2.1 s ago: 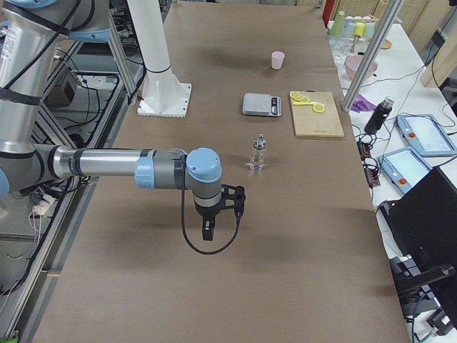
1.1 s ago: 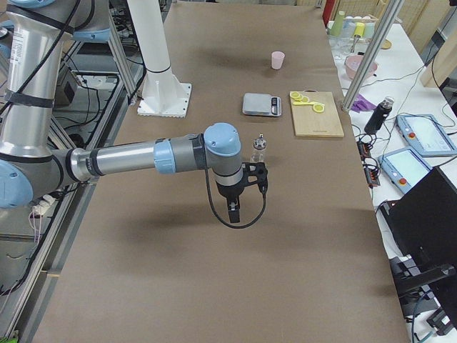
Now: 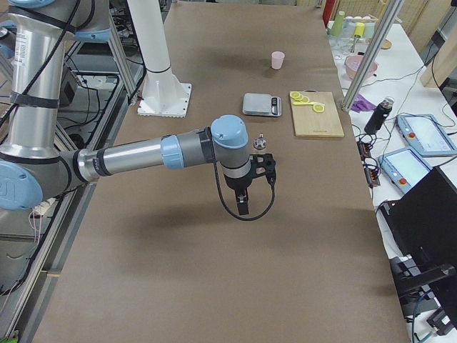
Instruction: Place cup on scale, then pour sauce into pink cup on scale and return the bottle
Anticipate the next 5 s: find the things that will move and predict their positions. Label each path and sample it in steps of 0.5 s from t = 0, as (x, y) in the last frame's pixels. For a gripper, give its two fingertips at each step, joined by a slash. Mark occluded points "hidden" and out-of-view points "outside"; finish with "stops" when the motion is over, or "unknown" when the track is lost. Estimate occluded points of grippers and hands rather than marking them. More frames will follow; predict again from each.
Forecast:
pink plastic cup: (278, 60) (278, 60) (278, 60) (278, 60) (277, 59) (277, 58) (276, 57) (269, 68) (261, 79) (260, 86) (260, 92)
robot's left gripper: outside outside/(273, 2) (278, 22)/(277, 29) (279, 42)/(279, 49) (278, 51)/(277, 56) (277, 55)/(277, 55) (276, 51)/(276, 51) (267, 60)/(267, 60) (260, 72)/(260, 72) (259, 82)/(259, 82) (260, 86)/(260, 87)

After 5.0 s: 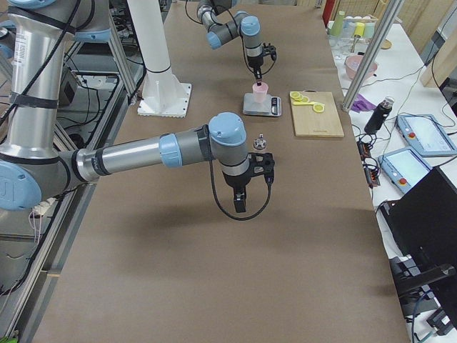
robot's left gripper: (260, 86)/(260, 86) (261, 90)/(261, 90) (261, 87)/(261, 92) (265, 69)/(265, 79) (270, 39)/(266, 48) (276, 11)/(270, 19) outside outside stops
robot's right gripper: (243, 186)/(243, 210) (243, 186)/(243, 210) (243, 186)/(243, 210) (244, 185)/(244, 209) (244, 184)/(245, 208) (244, 184)/(245, 208) (244, 183)/(245, 206) (251, 169)/(257, 191) (254, 165)/(267, 182) (250, 169)/(265, 183) (248, 168)/(265, 180)

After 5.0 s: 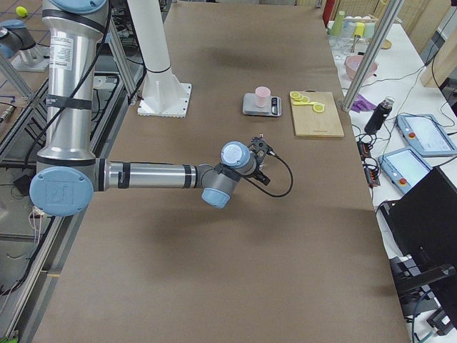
robot's right gripper: (248, 168)/(265, 180) (251, 165)/(268, 175) (249, 163)/(266, 172) (249, 165)/(266, 173) (247, 159)/(264, 167) (247, 156)/(264, 164) (248, 155)/(265, 163) (248, 154)/(265, 162) (249, 153)/(265, 161) (249, 153)/(265, 160) (257, 150)/(270, 155)

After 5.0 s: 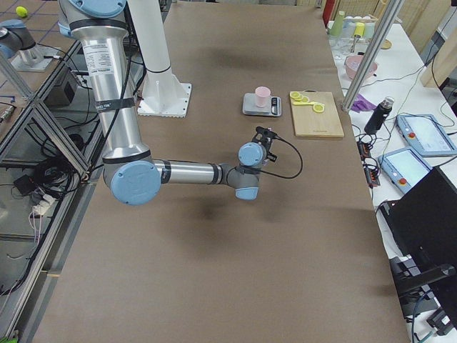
clear glass sauce bottle: (264, 149) hidden hidden hidden hidden (277, 141) (266, 130) (255, 118) (254, 115) (255, 114) (256, 112)
robot's right gripper: (257, 150)/(269, 156) (263, 145)/(275, 151) (261, 141)/(274, 147) (267, 140)/(279, 147) (273, 145)/(285, 151) (274, 144)/(286, 149) (261, 132)/(273, 136) (250, 122)/(262, 124) (246, 120)/(258, 120) (248, 119)/(260, 118) (251, 117)/(263, 116)

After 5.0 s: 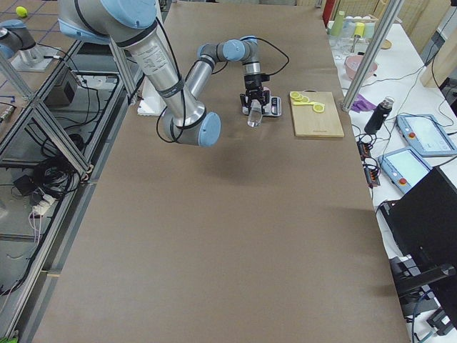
clear glass sauce bottle: (256, 112) (256, 111) (256, 110) (254, 108) (253, 106) (253, 105) (253, 104) (253, 102) (255, 100) (258, 99) (260, 103)
robot's right gripper: (251, 117)/(263, 116) (253, 116)/(264, 115) (251, 115)/(263, 114) (249, 112)/(261, 110) (248, 111)/(260, 109) (248, 110)/(260, 108) (248, 110)/(260, 107) (248, 109)/(260, 107) (251, 106)/(263, 104) (253, 104)/(265, 103) (256, 109)/(268, 109)

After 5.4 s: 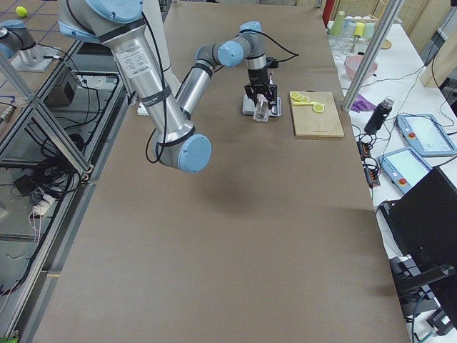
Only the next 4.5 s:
clear glass sauce bottle: (262, 106) (267, 106) (272, 106) (274, 113) (274, 126) (273, 140) (268, 145) (264, 149) stops
robot's right gripper: (258, 109)/(270, 110) (263, 108)/(275, 110) (266, 107)/(279, 111) (269, 110)/(282, 115) (272, 126)/(285, 131) (268, 139)/(280, 145) (263, 142)/(275, 148) (259, 148)/(270, 154) stops

